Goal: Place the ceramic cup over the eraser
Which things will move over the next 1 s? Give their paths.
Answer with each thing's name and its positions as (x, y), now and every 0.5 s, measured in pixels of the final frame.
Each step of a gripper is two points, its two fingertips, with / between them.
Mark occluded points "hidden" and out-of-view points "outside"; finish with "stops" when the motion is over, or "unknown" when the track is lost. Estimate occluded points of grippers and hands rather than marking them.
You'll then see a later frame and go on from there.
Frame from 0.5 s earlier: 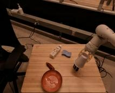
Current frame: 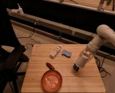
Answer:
white ceramic cup: (82, 60) (81, 62) (79, 63)
robot's right gripper: (84, 61)/(81, 59) (85, 63)/(79, 58) (85, 66)/(75, 57)

